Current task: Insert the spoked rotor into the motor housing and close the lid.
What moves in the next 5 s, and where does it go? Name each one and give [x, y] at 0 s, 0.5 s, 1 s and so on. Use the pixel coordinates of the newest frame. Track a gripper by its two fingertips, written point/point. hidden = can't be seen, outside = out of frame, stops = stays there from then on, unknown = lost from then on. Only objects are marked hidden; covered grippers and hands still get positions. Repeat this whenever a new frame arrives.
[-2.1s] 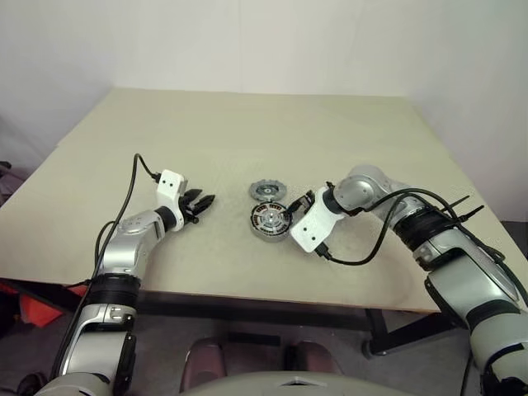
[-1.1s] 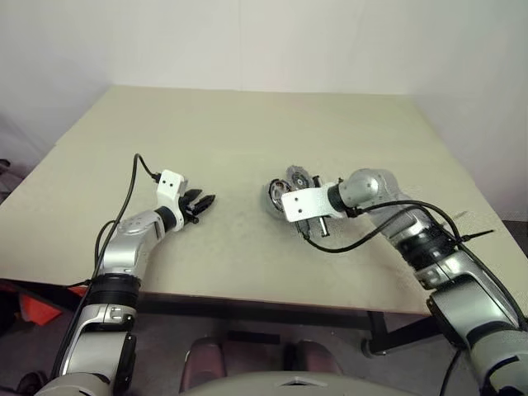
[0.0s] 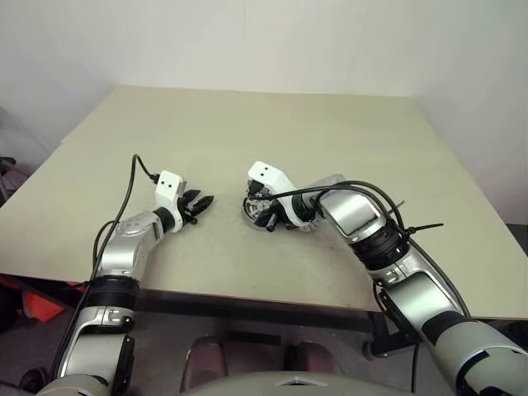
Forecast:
gray housing lid: [301, 214] [301, 215] [301, 216] [301, 216] [301, 216] [298, 215] [295, 204] [286, 199] [267, 203] [262, 215] [261, 214]
left gripper: [200, 191]/[214, 196] [204, 192]/[217, 197] [208, 193]/[221, 198] [212, 194]/[224, 200] [209, 195]/[221, 200] [207, 195]/[219, 201] [206, 194]/[219, 200] stops
right gripper: [256, 223]/[253, 206] [272, 227]/[272, 215] [292, 230]/[294, 227] [312, 234]/[316, 238] [291, 231]/[307, 243] [290, 217]/[302, 233] [287, 198]/[298, 216] [280, 173]/[290, 196] [260, 169]/[277, 181] [260, 184]/[284, 176] [246, 208]/[265, 183]

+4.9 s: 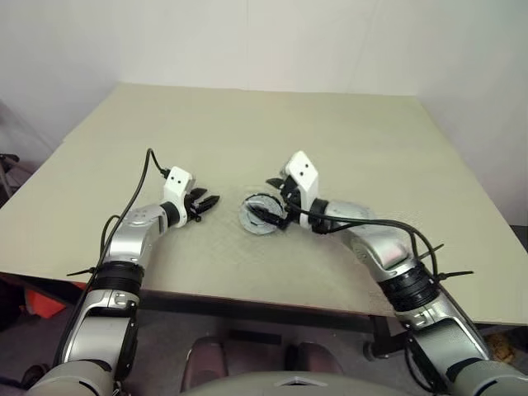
right gripper: [246, 205]/[266, 181] [246, 216]/[264, 191] [248, 219]/[263, 197] [251, 213]/[267, 194] [251, 212]/[267, 194] [252, 211]/[268, 193] [254, 213]/[270, 195] stops

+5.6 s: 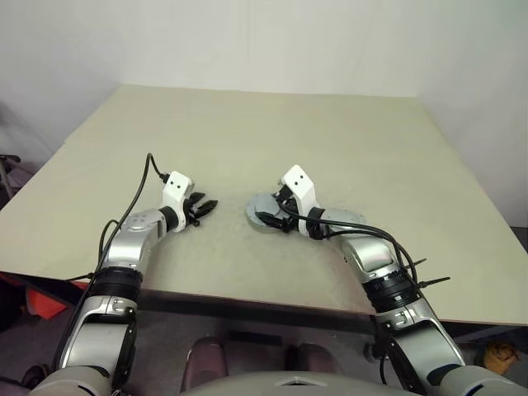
left gripper: [205, 194]/[218, 200] [212, 195]/[224, 202] [229, 196]/[238, 198] [245, 202]/[251, 196] [249, 209]/[258, 200] [254, 214]/[263, 203] [255, 214]/[265, 202] [252, 212]/[262, 200] [248, 210]/[257, 197] [245, 209]/[252, 196] [237, 203]/[244, 190]
right gripper: [255, 213]/[271, 195] [257, 215]/[273, 196] [258, 216]/[274, 197] [258, 216]/[274, 198] [258, 217]/[276, 198] [263, 213]/[283, 193] [281, 214]/[294, 210] [277, 215]/[286, 225] [256, 205]/[268, 224] [256, 208]/[268, 222] [257, 200]/[267, 217]

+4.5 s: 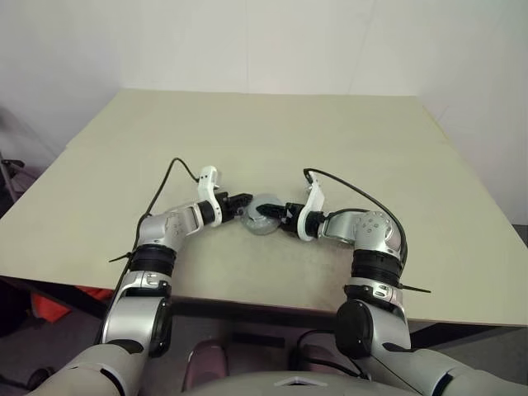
round gray motor housing: [263, 215] [262, 210] [262, 185] [255, 169] [252, 162] [252, 161] [231, 160] [183, 165] [147, 180] [136, 179] [141, 178]
gray housing lid: [264, 210] [262, 205] [263, 182] [256, 165] [253, 158] [252, 157] [231, 156] [183, 161] [147, 176] [135, 175] [140, 174]
left gripper: [245, 209]/[252, 196] [237, 203]/[244, 190] [236, 188]/[241, 169] [242, 178]/[246, 151] [244, 171]/[247, 145] [243, 167]/[246, 148] [224, 167]/[224, 147] [178, 173]/[175, 154] [140, 186]/[134, 166] [130, 175]/[123, 150] [166, 158]/[168, 138]
right gripper: [256, 208]/[268, 222] [257, 200]/[267, 217] [259, 176]/[269, 192] [252, 159]/[263, 175] [249, 151]/[260, 168] [247, 146]/[259, 167] [246, 143]/[261, 167] [250, 146]/[265, 167] [252, 150]/[268, 170] [254, 153]/[268, 167] [272, 154]/[287, 158]

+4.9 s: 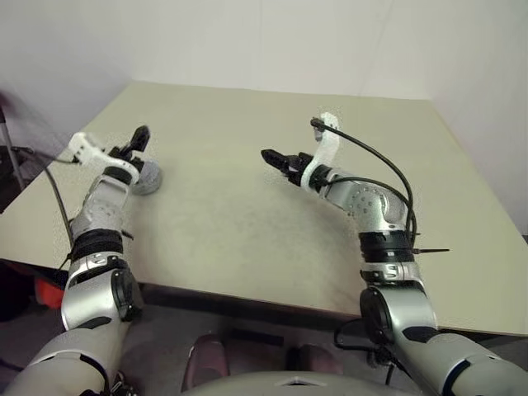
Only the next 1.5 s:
left gripper: [149, 154]/[147, 125] [233, 174]/[254, 189] [236, 164]/[257, 182] [237, 166]/[259, 184]
right gripper: [261, 152]/[272, 159] [319, 165]/[346, 152] [323, 173]/[349, 158] [325, 167]/[350, 153]

